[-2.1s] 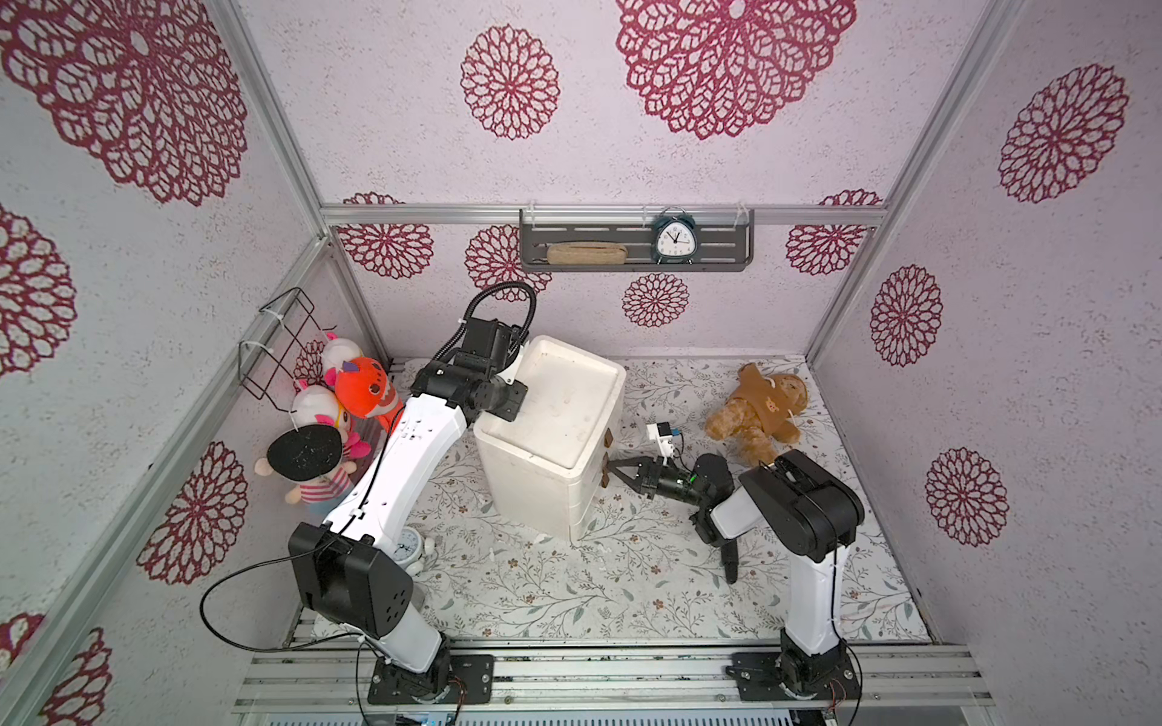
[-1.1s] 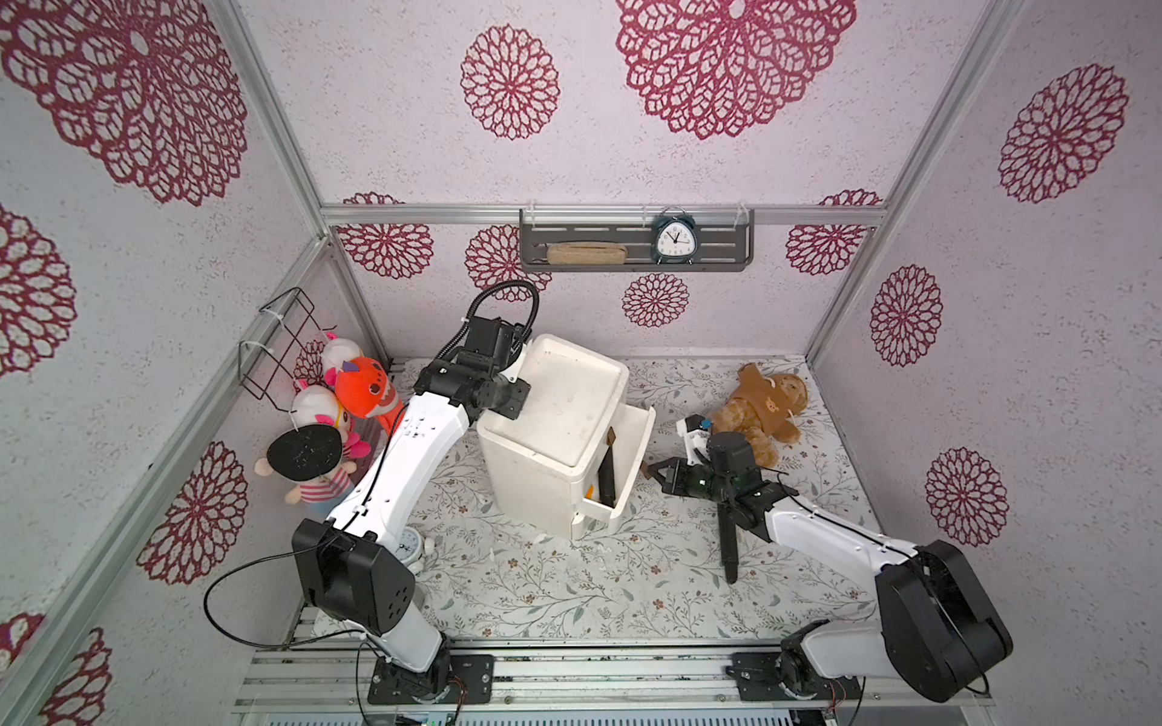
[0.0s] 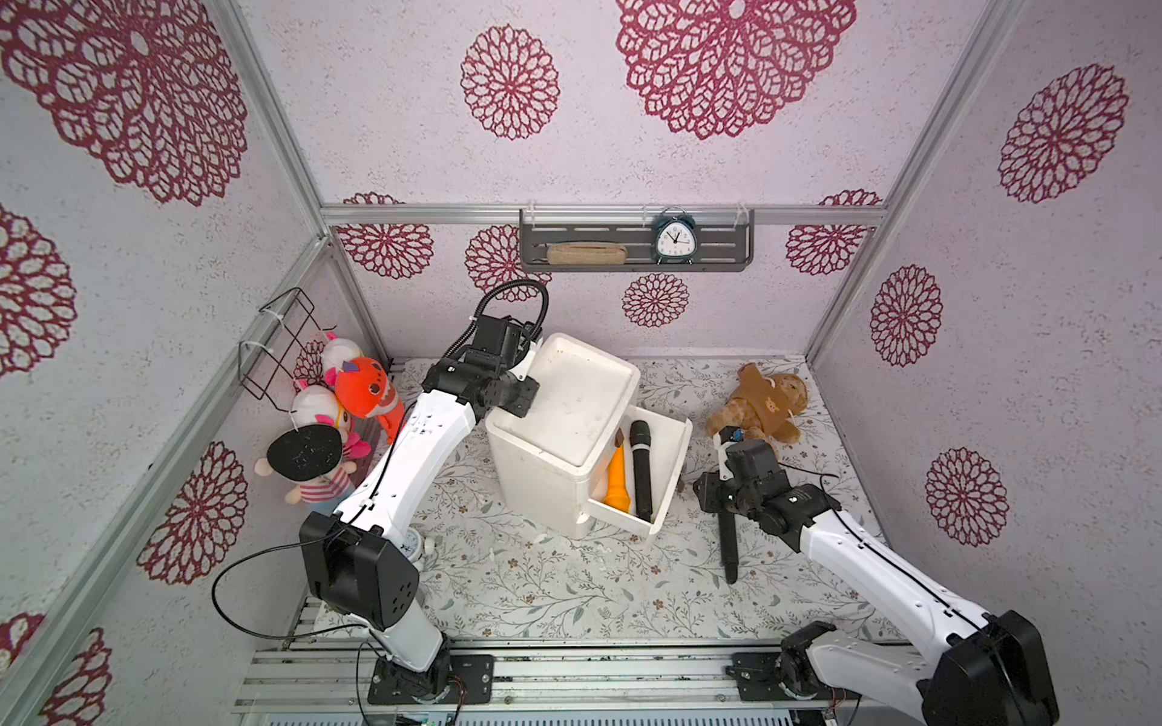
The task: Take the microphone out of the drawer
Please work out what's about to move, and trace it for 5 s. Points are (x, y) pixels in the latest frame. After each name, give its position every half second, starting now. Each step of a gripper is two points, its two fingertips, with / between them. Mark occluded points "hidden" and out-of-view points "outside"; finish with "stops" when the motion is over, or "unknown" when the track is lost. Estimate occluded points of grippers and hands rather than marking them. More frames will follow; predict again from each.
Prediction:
black microphone: (641, 470) (641, 470) (641, 470) (641, 470) (641, 470) (641, 470) (641, 470) (641, 470) (642, 470) (650, 470) (666, 462)
right gripper: (692, 483)/(701, 497) (677, 441)/(688, 459) (652, 433)/(666, 450) (636, 434)/(652, 449) (629, 438)/(648, 449) (629, 439)/(649, 447) (628, 441)/(650, 446) (627, 443)/(649, 446) (630, 443)/(650, 445) (640, 443)/(660, 445) (663, 431)/(681, 437)

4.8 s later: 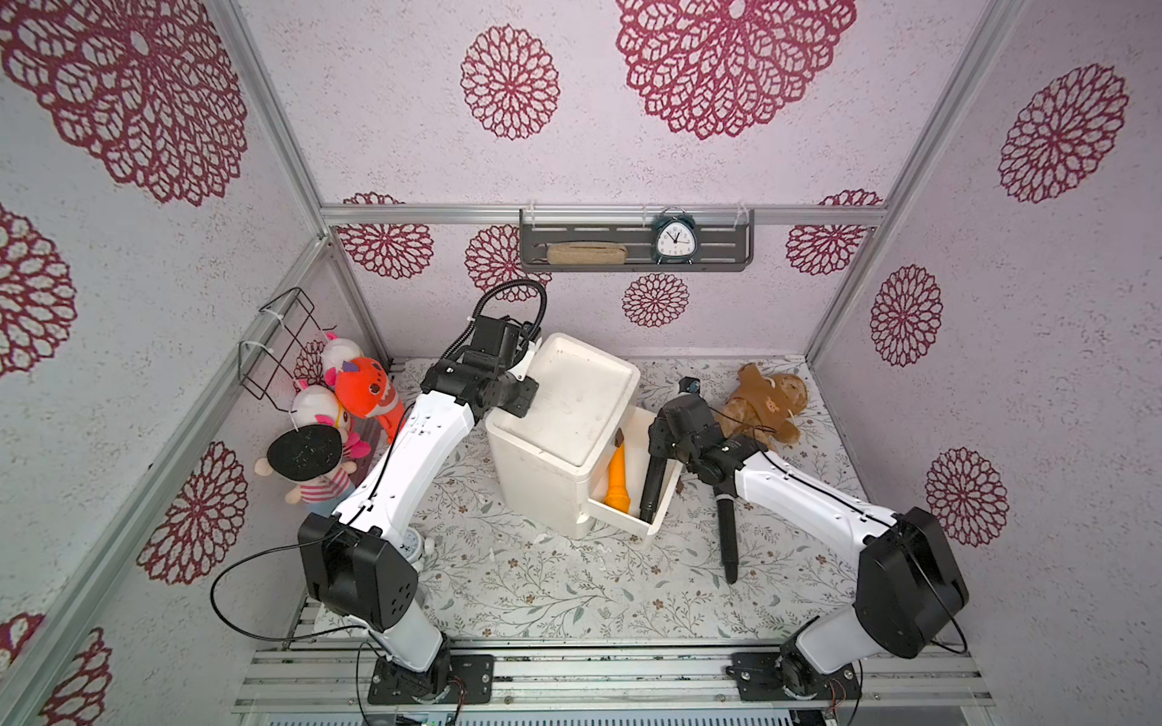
black microphone: (655, 470) (687, 445) (719, 447) (746, 482) (768, 515) (766, 528) (760, 533) stops
right gripper: (650, 441)/(668, 445) (689, 411)/(707, 421) (723, 409)/(741, 421) (745, 446)/(764, 453) (760, 478)/(780, 482) (755, 492)/(777, 494) (749, 502)/(771, 503) (744, 506)/(770, 508) (743, 504)/(772, 507) (744, 493)/(770, 497) (727, 455)/(743, 468)

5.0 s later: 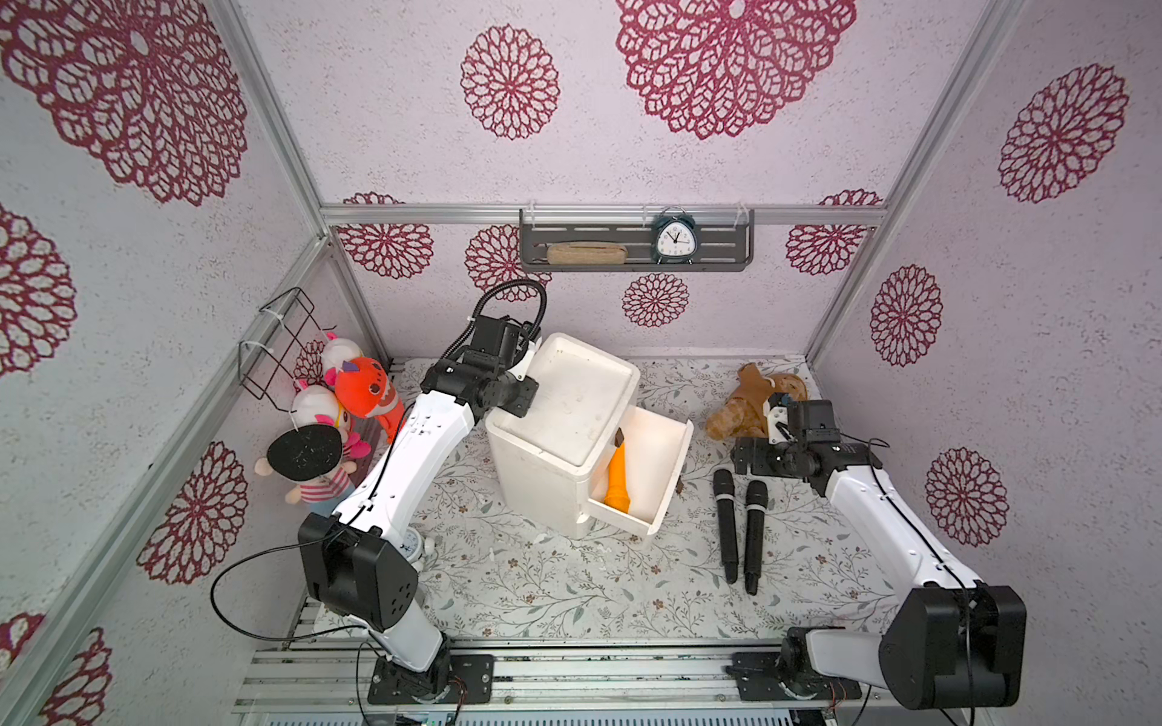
right gripper: (732, 456)/(748, 468) (663, 441)/(679, 461) (625, 455)/(643, 471) (613, 459)/(632, 474) (612, 461)/(632, 472) (612, 462)/(632, 472) (612, 465)/(632, 472) (612, 467)/(632, 472) (615, 468)/(636, 472) stops

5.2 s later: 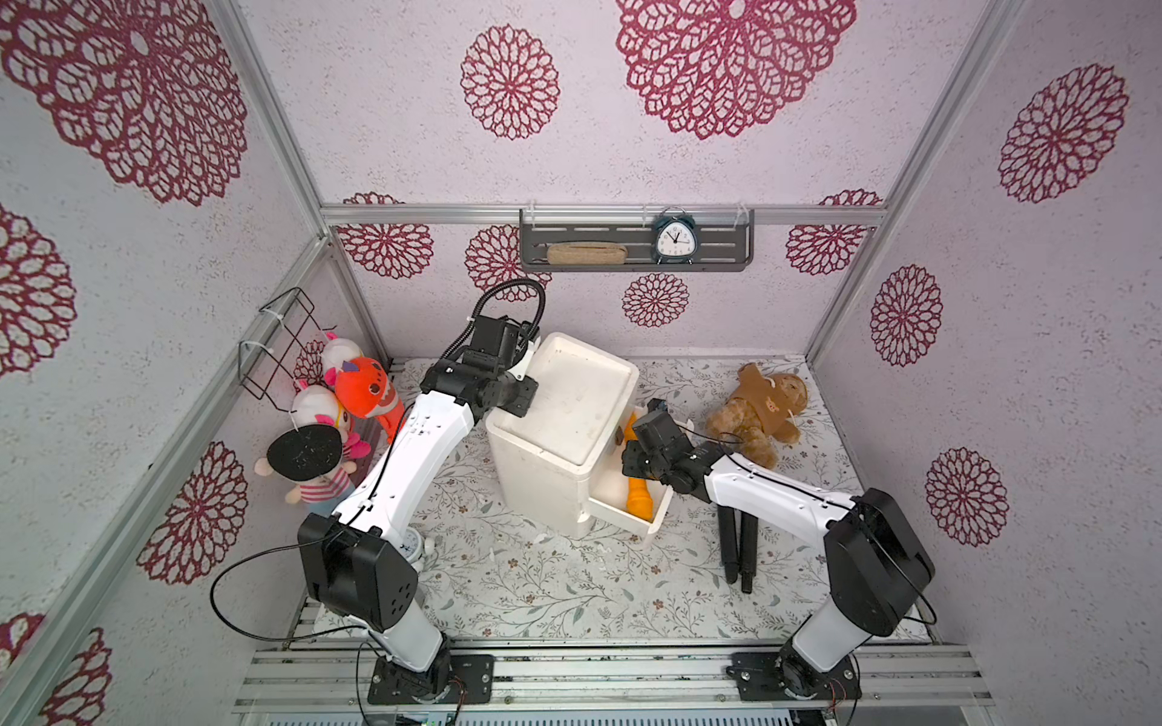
orange microphone: (635, 466) (657, 444) (694, 419) (715, 459) (713, 489) (699, 507) (694, 509) (697, 514) (703, 523) stops
right gripper: (625, 466)/(645, 468) (646, 447)/(666, 450) (683, 427)/(703, 430) (702, 464)/(724, 468) (701, 491)/(722, 494) (689, 505)/(709, 507) (683, 509)/(705, 509) (684, 512)/(707, 512) stops

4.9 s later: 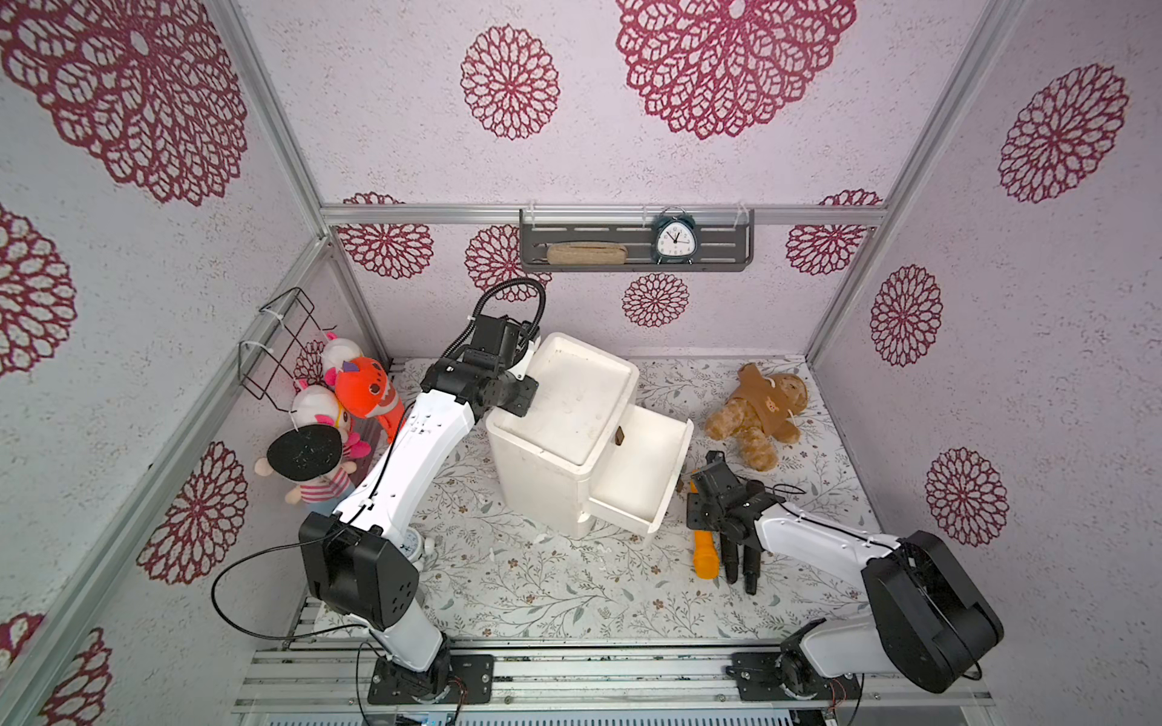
white drawer with brown handle: (632, 468) (632, 468) (632, 468) (625, 465) (600, 457) (582, 453) (575, 451) stops
right gripper: (688, 519)/(712, 519) (686, 516)/(711, 518) (680, 508)/(707, 513) (671, 492)/(687, 505) (645, 474)/(653, 491) (633, 462)/(642, 481) (639, 455)/(650, 476) (639, 446)/(654, 472) (631, 434)/(645, 461) (627, 425)/(635, 452) (622, 422)/(627, 444)

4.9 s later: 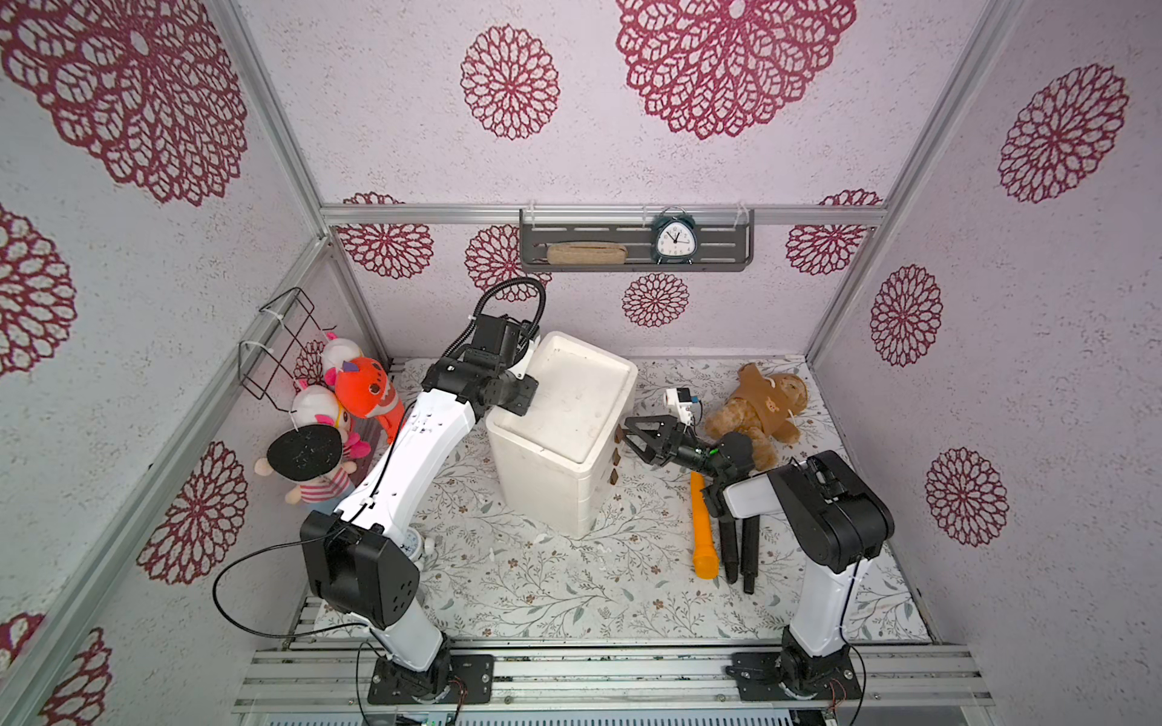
white drawer with brown handle: (570, 425) (570, 425) (571, 425) (574, 426) (584, 430) (599, 434) (621, 441) (629, 443) stops
red glitter microphone: hidden hidden hidden hidden hidden (608, 436) (628, 441) (633, 443) stops
right gripper: (623, 421)/(628, 445) (619, 427)/(623, 439) (616, 430)/(618, 437) (618, 431)/(620, 437) (627, 434)/(629, 439) (643, 439)/(645, 445) (665, 452)/(666, 457) (674, 459)/(681, 471) (683, 470)/(697, 493) (677, 449)/(696, 474) (652, 430)/(668, 452)

